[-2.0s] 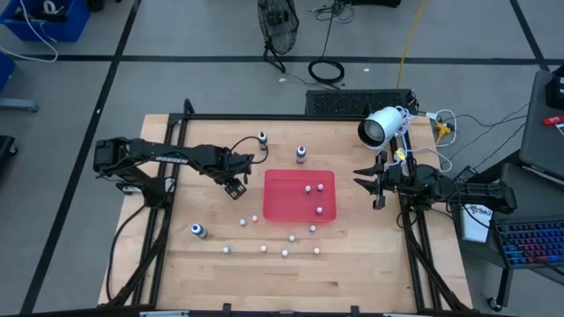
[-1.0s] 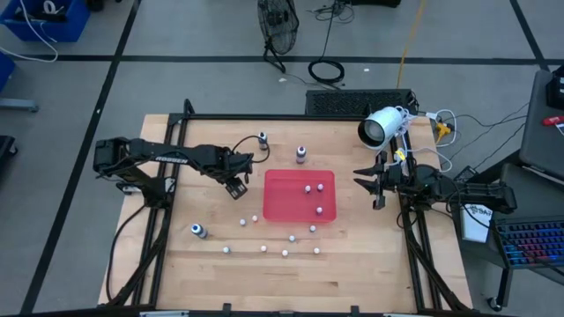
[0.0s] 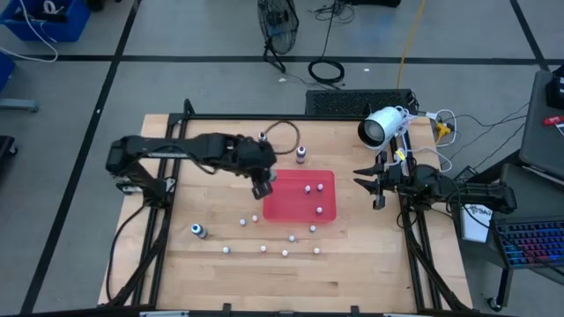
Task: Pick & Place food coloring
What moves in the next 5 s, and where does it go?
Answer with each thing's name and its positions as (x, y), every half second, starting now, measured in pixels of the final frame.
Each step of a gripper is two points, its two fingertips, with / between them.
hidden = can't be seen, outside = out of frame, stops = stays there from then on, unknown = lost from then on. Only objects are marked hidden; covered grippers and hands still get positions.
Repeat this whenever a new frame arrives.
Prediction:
robot's left gripper: (268, 166)/(271, 174) (273, 170)/(276, 178) (275, 174)/(277, 181) (272, 170)/(278, 183) (271, 190)/(274, 205) (247, 210)/(251, 223) (235, 216)/(240, 227) (224, 245)/(226, 258) stops

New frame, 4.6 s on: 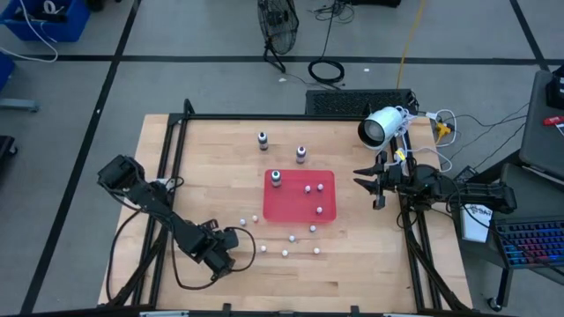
robot's left gripper: (224, 245)/(227, 256) (225, 244)/(228, 255) (225, 247)/(227, 255) (225, 248)/(227, 254) (228, 248)/(230, 257) (229, 247)/(231, 256) (228, 247)/(230, 256) (229, 250)/(230, 254) (251, 229)/(252, 234) (300, 192)/(300, 196) (302, 198)/(302, 202)

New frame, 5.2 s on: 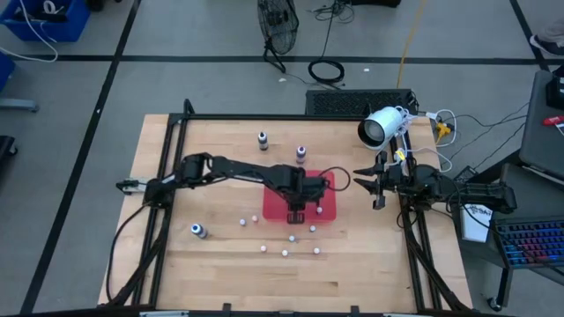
robot's left gripper: (300, 201)/(300, 205) (300, 200)/(300, 208) (303, 190)/(303, 201) (257, 211)/(260, 222) (244, 214)/(249, 224) (240, 214)/(246, 222) (239, 215)/(245, 223) (238, 217)/(244, 225) (240, 219)/(243, 222) (249, 202)/(251, 206) (288, 186)/(289, 190)

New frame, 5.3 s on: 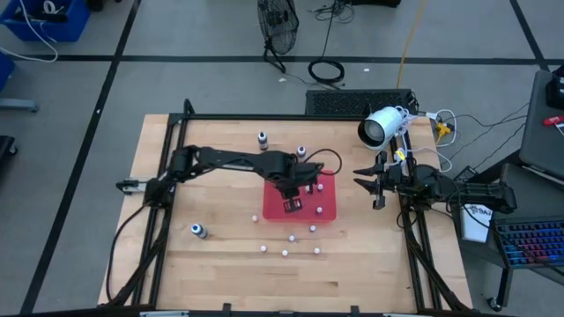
robot's left gripper: (291, 188)/(292, 191) (296, 188)/(297, 191) (296, 189)/(298, 193) (297, 188)/(299, 194) (296, 183)/(299, 193) (278, 213)/(278, 225) (266, 212)/(268, 224) (252, 207)/(254, 218) (253, 214)/(254, 225) (258, 210)/(259, 221) (258, 213)/(259, 224)

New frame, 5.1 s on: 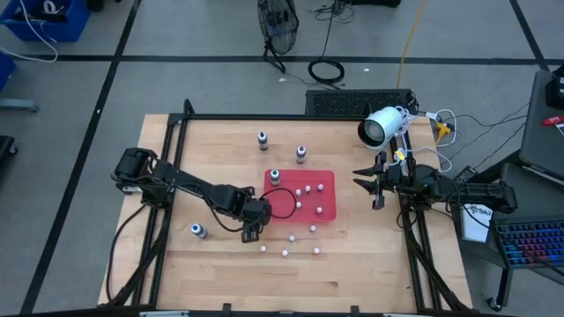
robot's left gripper: (258, 213)/(259, 224) (257, 213)/(259, 223) (257, 214)/(259, 224) (256, 214)/(257, 225) (256, 217)/(257, 224) (255, 219)/(256, 223) (272, 199)/(273, 203) (296, 204)/(296, 208) (290, 211)/(290, 215) (291, 211)/(290, 216) (293, 207)/(292, 215)

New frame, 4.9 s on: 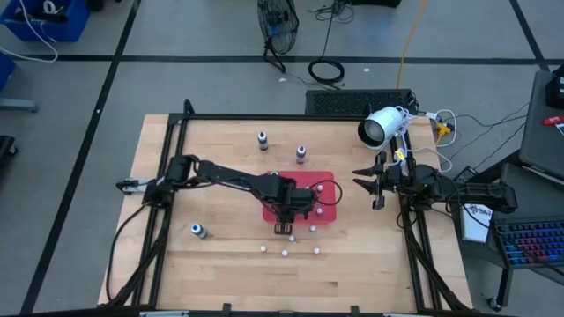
robot's left gripper: (292, 208)/(291, 216) (271, 223)/(269, 231) (266, 237)/(267, 251) (264, 242)/(264, 256) (264, 244)/(263, 255) (258, 242)/(258, 253) (259, 241)/(258, 250) (259, 242)/(259, 251) (264, 243)/(263, 251) stops

